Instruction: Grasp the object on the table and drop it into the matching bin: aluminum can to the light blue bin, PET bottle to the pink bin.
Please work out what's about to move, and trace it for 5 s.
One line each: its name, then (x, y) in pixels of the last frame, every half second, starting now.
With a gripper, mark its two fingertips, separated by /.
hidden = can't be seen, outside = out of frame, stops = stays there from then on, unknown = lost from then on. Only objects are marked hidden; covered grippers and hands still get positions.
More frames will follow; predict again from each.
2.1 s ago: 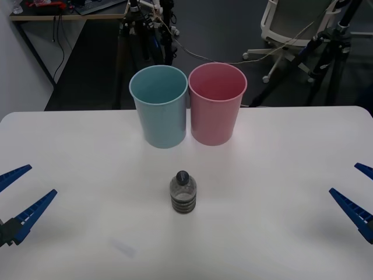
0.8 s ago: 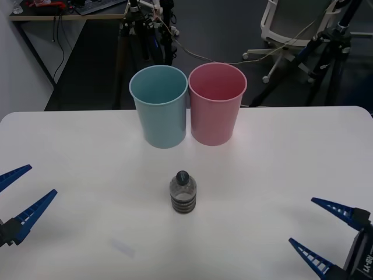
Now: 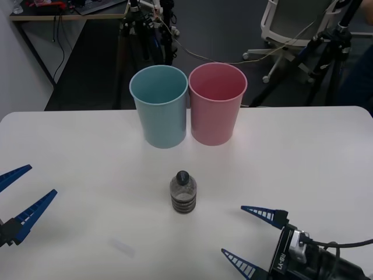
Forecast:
clear PET bottle with black cap: (184, 192) (184, 192) (184, 192) (184, 192) (184, 192) (184, 192) (184, 192) (186, 191) (208, 182) (240, 168) (272, 154)
robot's right gripper: (225, 249)/(243, 210) (206, 233)/(224, 197) (193, 223)/(213, 190) (181, 216)/(201, 184) (167, 207)/(189, 177) (164, 200)/(186, 171) (164, 194)/(179, 174) (171, 188)/(177, 180) (190, 193)/(197, 184) (225, 188)/(232, 179) (258, 156)/(266, 148)

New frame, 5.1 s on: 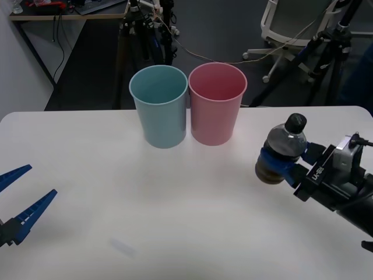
clear PET bottle with black cap: (281, 150) (292, 105) (304, 60) (279, 47) (255, 33) (235, 28) (225, 35) (219, 38) (216, 38) (215, 77) (217, 104)
robot's right gripper: (265, 147)/(272, 139) (280, 106)/(289, 98) (282, 57)/(291, 49) (252, 29)/(261, 23) (233, 17)/(242, 12) (222, 20)/(231, 15) (211, 32)/(220, 28) (206, 34)/(214, 29) (203, 34)/(212, 30) (193, 39)/(224, 24) (193, 38)/(225, 23)

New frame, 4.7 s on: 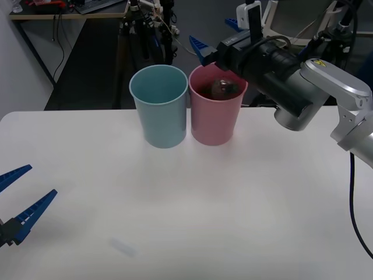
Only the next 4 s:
clear PET bottle with black cap: (216, 94) (217, 107) (214, 107) (213, 108) stops
robot's right gripper: (193, 38)/(225, 24) (193, 37)/(225, 22) (201, 34)/(234, 17) (237, 44)/(272, 28) (265, 59)/(302, 42) (281, 99)/(313, 78) (285, 142)/(314, 121) (286, 179)/(312, 159) (292, 194)/(317, 172)

